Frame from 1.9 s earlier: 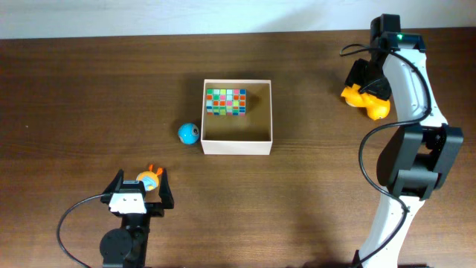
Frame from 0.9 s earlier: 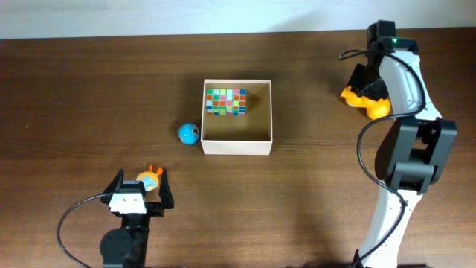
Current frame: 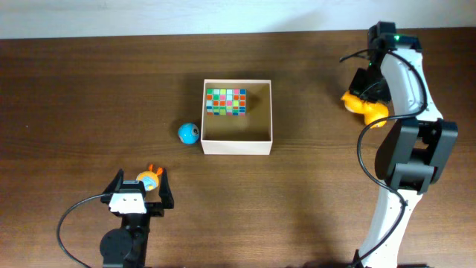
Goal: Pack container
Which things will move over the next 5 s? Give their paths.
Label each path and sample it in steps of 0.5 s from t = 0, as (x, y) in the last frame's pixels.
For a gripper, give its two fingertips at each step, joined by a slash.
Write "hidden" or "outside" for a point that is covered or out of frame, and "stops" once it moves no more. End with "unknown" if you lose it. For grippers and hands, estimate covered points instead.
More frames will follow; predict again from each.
orange toy animal: (366, 108) (348, 86) (311, 94) (271, 107) (239, 122) (236, 129) stops
robot's left gripper: (124, 170)/(164, 170) (124, 170)/(164, 170) (124, 170)/(164, 170) (124, 170)/(164, 170) (124, 170)/(164, 170) (124, 170)/(164, 170) (124, 170)/(164, 170) (124, 170)/(164, 170) (124, 170)/(163, 170) (127, 167)/(167, 169) (120, 154)/(162, 154)
robot's right gripper: (366, 101)/(366, 101) (351, 79)/(351, 79) (275, 79)/(275, 79) (246, 103)/(247, 103) (236, 118)/(237, 118) (230, 130)/(242, 126) (228, 125)/(245, 120) (289, 59)/(325, 60) (355, 64)/(391, 75) (346, 89)/(380, 99) (345, 89)/(380, 99)

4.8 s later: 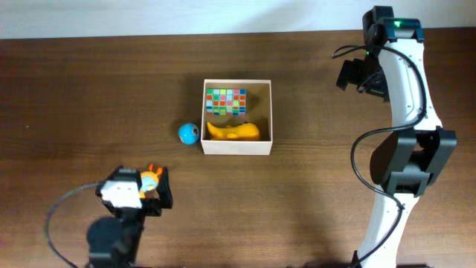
blue and orange toy duck: (142, 188) (142, 188) (142, 188) (142, 188) (142, 188) (142, 188) (142, 189) (144, 189) (165, 147) (205, 111) (235, 107)
robot's left gripper: (124, 166)/(165, 167) (129, 163)/(168, 163) (146, 176)/(181, 174) (128, 172)/(165, 171) (127, 178)/(163, 179) (133, 184)/(166, 184) (137, 185)/(167, 184) (152, 185)/(154, 185) (163, 152)/(165, 152) (207, 93)/(208, 93) (254, 112)/(255, 112)

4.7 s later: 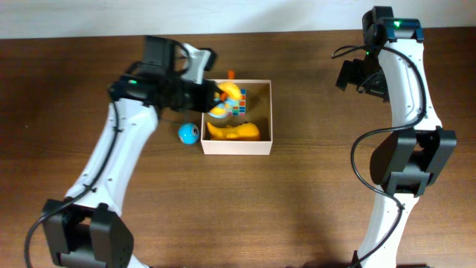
blue and orange toy duck: (225, 98) (242, 114) (254, 126) (252, 124) hidden hidden (249, 115) stops
robot's left gripper: (230, 98)/(230, 98) (258, 118)/(259, 118) (255, 126)/(259, 127) (244, 118)/(274, 128) (250, 103)/(280, 113) (232, 95)/(262, 103) (165, 107)/(196, 103) (149, 116)/(183, 114) (160, 130)/(191, 127) (167, 129)/(197, 126) (172, 137)/(200, 134)

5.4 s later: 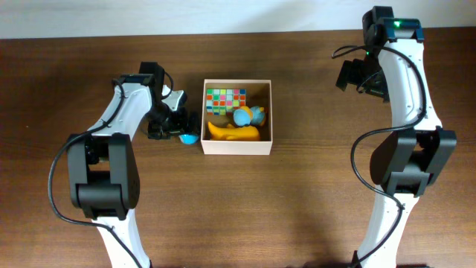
blue ball: (189, 133) (189, 135) (187, 126) (184, 114) (186, 103) (211, 96) (235, 88) hidden hidden (256, 93) (256, 92)
robot's left gripper: (173, 137)/(201, 134) (174, 135)/(199, 133) (184, 137)/(197, 135) (173, 131)/(186, 129) (183, 98)/(194, 98) (223, 86)/(232, 90) (245, 78)/(255, 86) (245, 83)/(266, 97) (246, 82)/(269, 97) (252, 79)/(256, 83) (248, 78)/(252, 81)

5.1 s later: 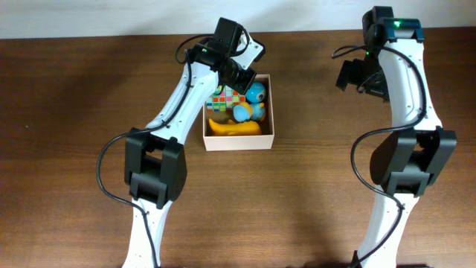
robot's left gripper: (249, 79)/(252, 81) (256, 86)/(259, 88) (255, 88)/(258, 90) (253, 86)/(256, 89) (222, 72)/(241, 83) (173, 84)/(211, 101) (171, 90)/(210, 107) (163, 101)/(202, 118) (100, 70)/(154, 81) (109, 121)/(158, 131) (126, 154)/(170, 163)

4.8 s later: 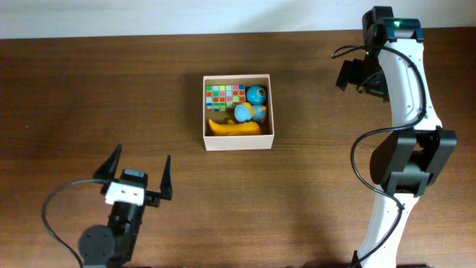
robot's left gripper: (122, 146)/(167, 155) (126, 158)/(170, 167) (132, 161)/(173, 170) (136, 165)/(176, 175) stops
robot's right gripper: (345, 89)/(380, 100) (345, 89)/(380, 100) (345, 89)/(380, 100) (345, 89)/(380, 100) (345, 89)/(380, 100) (345, 89)/(380, 100) (340, 67)/(381, 77) (338, 73)/(387, 81) (362, 84)/(409, 96) (379, 124)/(422, 135) (362, 149)/(401, 157)

